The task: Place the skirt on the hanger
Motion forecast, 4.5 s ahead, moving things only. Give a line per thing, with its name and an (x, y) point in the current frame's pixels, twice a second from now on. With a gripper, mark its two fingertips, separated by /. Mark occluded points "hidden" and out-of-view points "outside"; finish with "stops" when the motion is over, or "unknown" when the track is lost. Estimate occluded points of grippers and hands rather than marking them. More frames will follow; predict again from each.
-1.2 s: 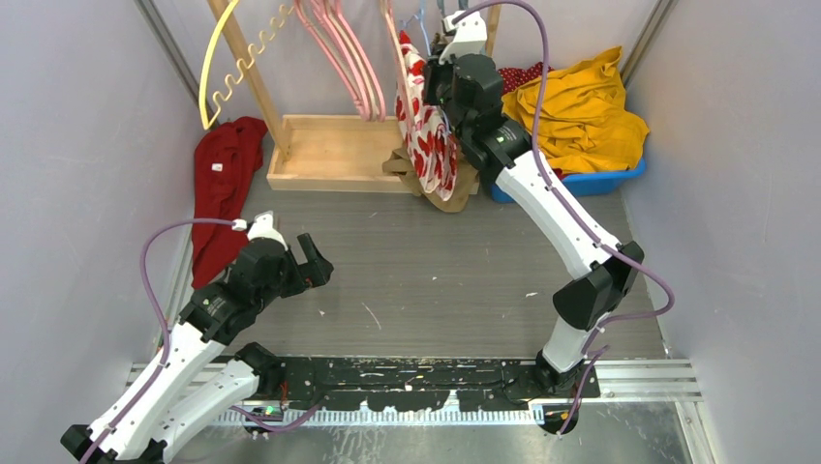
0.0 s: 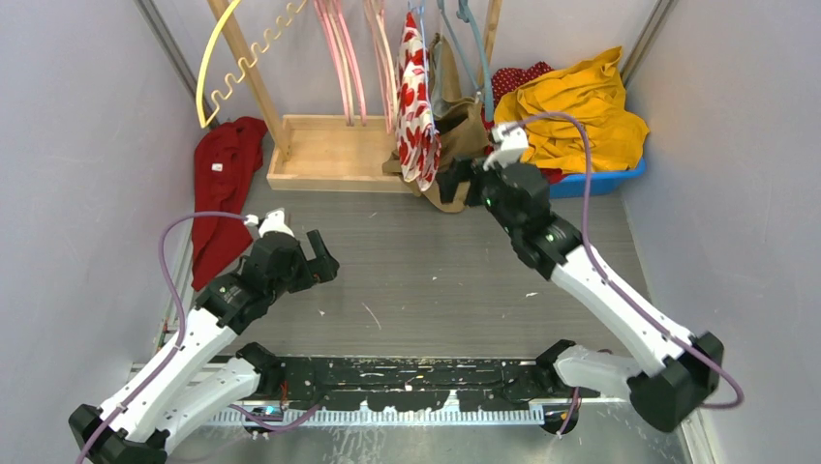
robot's left gripper: (299, 274)/(336, 263) (291, 269)/(328, 261) (269, 253)/(309, 250) (262, 253)/(299, 251) (265, 237)/(302, 234) (264, 231)/(300, 227) stops
robot's right gripper: (439, 174)/(477, 169) (500, 223)/(541, 227) (543, 243)/(581, 260) (549, 241)/(583, 260) (555, 230)/(586, 251) (547, 222)/(580, 240) (534, 222)/(568, 234) stops

